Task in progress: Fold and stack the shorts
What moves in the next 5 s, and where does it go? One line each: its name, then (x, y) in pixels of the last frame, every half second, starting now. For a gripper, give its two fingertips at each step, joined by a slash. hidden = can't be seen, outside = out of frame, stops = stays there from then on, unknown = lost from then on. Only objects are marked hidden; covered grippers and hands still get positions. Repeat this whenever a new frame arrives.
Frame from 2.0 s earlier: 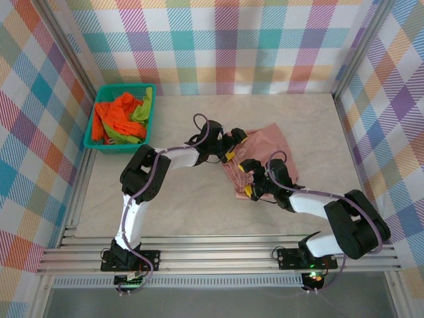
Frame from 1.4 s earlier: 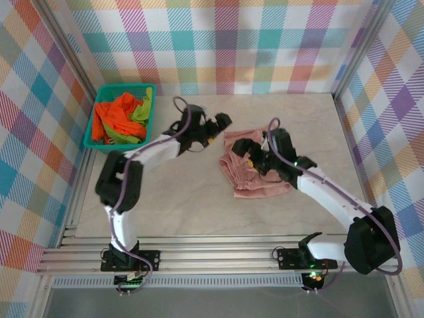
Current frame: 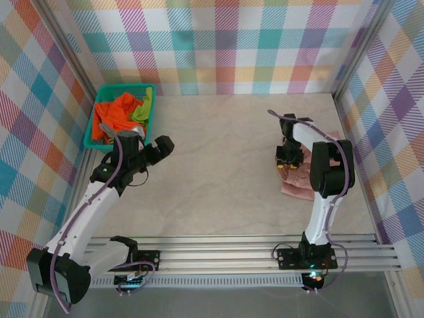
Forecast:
orange shorts: (117, 117) (117, 117) (117, 117) (118, 117) (118, 117) (116, 114) (110, 105) (116, 89) (151, 94) (180, 112) (179, 118)
robot's left gripper: (151, 156)/(170, 143) (121, 136)/(142, 121) (96, 126)/(114, 113) (93, 123)/(106, 115) (101, 127)/(107, 124) (101, 115)/(101, 115) (88, 78)/(88, 78) (106, 16)/(106, 16) (175, 18)/(175, 18) (241, 63)/(241, 63) (237, 89)/(237, 89)
robot's right gripper: (282, 167)/(290, 168) (281, 166)/(297, 167) (270, 140)/(292, 144) (265, 148)/(285, 153) (265, 148)/(284, 153) (265, 148)/(284, 153) (264, 148)/(283, 154) (264, 143)/(282, 149) (263, 139)/(280, 144) (251, 140)/(267, 139) (234, 136)/(247, 130)

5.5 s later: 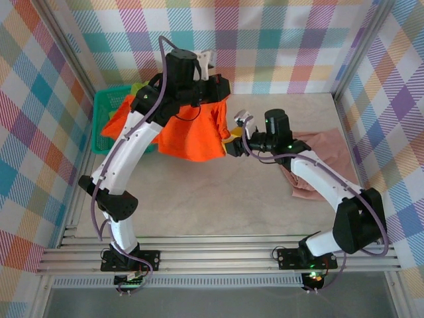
orange shorts: (179, 125) (183, 122) (187, 120) (191, 118) (200, 122) (203, 132) (195, 144) (200, 146) (221, 149) (286, 171) (268, 159)
teal plastic basket: (124, 119) (124, 120) (125, 121) (125, 121) (129, 124) stops
lime green shorts: (132, 115) (132, 117) (133, 119) (134, 121) hidden (135, 115) (137, 113) (137, 113) (136, 116) (138, 122) (138, 122)
robot's left gripper: (231, 87)/(231, 87) (229, 94)/(229, 94) (210, 92)/(210, 92) (195, 70)/(195, 70) (213, 67)/(213, 67) (162, 95)/(185, 89) (114, 107)/(134, 93) (131, 117)/(137, 113) (112, 114)/(113, 114) (105, 113)/(117, 102) (157, 109)/(176, 95)
robot's right gripper: (223, 143)/(230, 134) (221, 137)/(224, 133) (231, 118)/(231, 118) (255, 72)/(256, 72) (273, 72)/(274, 72) (262, 102)/(263, 102) (277, 119)/(278, 119) (277, 123)/(277, 123) (303, 112)/(303, 112) (302, 100)/(303, 100) (278, 94)/(278, 94)

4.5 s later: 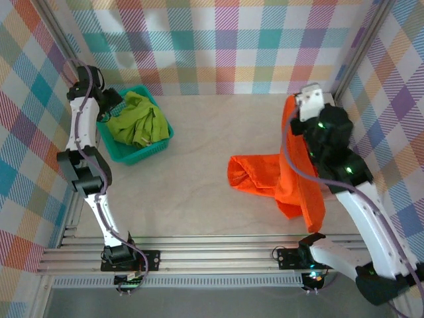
orange shorts: (286, 171) (268, 159) (259, 159) (258, 161) (257, 162) (257, 162) (258, 162) (257, 163) (256, 161) (254, 159) (233, 140)
teal plastic basket: (132, 125) (132, 125) (132, 125) (129, 124) (117, 122) stops
lime green shorts: (138, 122) (138, 122) (138, 122) (134, 121) (124, 120) stops
robot's left gripper: (105, 113)/(118, 101) (158, 110)/(177, 96) (191, 125)/(210, 116) (181, 131)/(202, 125) (155, 141)/(175, 133) (178, 133)/(198, 129) (226, 183)/(241, 186) (248, 207)/(259, 209) (255, 203)/(259, 204) (245, 185)/(245, 185) (159, 108)/(159, 108)
robot's right gripper: (301, 100)/(302, 100) (278, 94)/(278, 94) (283, 106)/(284, 106) (282, 112)/(283, 112) (282, 114)/(282, 114) (281, 116)/(282, 116) (292, 115)/(292, 115) (291, 115)/(292, 115) (291, 116)/(291, 116) (292, 115)/(293, 115) (298, 100)/(298, 100)

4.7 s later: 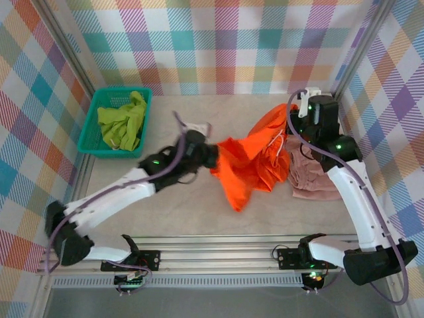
orange shorts: (253, 158) (219, 128) (199, 111) (206, 136) (221, 147) (220, 148) (220, 148) (220, 149) (220, 149) (216, 148) (207, 146)
robot's left gripper: (217, 149)/(217, 149) (143, 86)/(143, 86) (94, 30)/(94, 30) (147, 39)/(147, 39) (181, 72)/(181, 72) (170, 79)/(186, 74) (153, 146)/(172, 133) (163, 168)/(173, 157) (169, 168)/(175, 162) (166, 144)/(166, 144) (152, 123)/(161, 114)
robot's right gripper: (295, 112)/(295, 112) (294, 96)/(295, 96) (290, 94)/(290, 94) (283, 105)/(284, 105) (279, 120)/(279, 120) (289, 91)/(302, 96) (247, 129)/(261, 135) (240, 155)/(255, 159) (240, 157)/(256, 161) (241, 167)/(257, 173) (244, 181)/(260, 189)

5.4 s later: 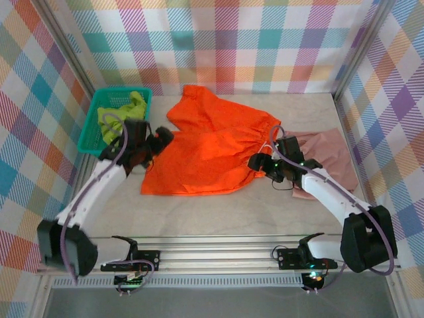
orange shorts: (207, 146) (207, 146) (207, 146) (207, 146) (207, 146) (207, 146) (206, 145) (207, 140) (205, 140) (202, 148) (200, 125)
robot's left gripper: (153, 154)/(168, 136) (141, 200)/(154, 179) (138, 202)/(150, 180) (138, 205)/(146, 187) (143, 200)/(147, 188) (144, 195)/(148, 185) (146, 191)/(146, 191) (130, 158)/(130, 158) (112, 133)/(112, 133) (126, 123)/(126, 123) (131, 75)/(131, 74)
robot's right gripper: (251, 164)/(265, 171) (258, 169)/(266, 176) (259, 171)/(266, 178) (261, 174)/(262, 174) (260, 174)/(260, 174) (259, 173)/(260, 173) (259, 174)/(259, 174) (263, 159)/(263, 159) (273, 155)/(273, 155) (277, 163)/(277, 163) (287, 131)/(288, 132)

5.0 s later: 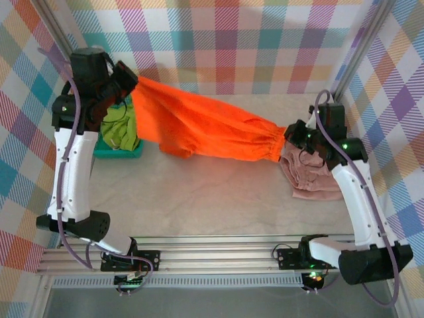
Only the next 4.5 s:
orange shorts: (200, 125) (210, 106) (220, 119) (208, 141) (207, 147) (215, 149) stops
robot's left gripper: (131, 75)/(131, 75) (131, 48)/(131, 48) (155, 109)/(155, 108) (129, 121)/(129, 121) (141, 114)/(141, 114) (165, 95)/(165, 95) (157, 104)/(179, 94) (139, 167)/(157, 150) (108, 169)/(118, 145) (110, 172)/(120, 148)
robot's right gripper: (287, 132)/(288, 132) (285, 75)/(285, 75) (291, 105)/(291, 105) (286, 142)/(286, 142) (283, 154)/(283, 154) (285, 150)/(285, 150) (284, 120)/(296, 133) (214, 158)/(230, 156) (174, 160)/(184, 152) (173, 168)/(182, 160)

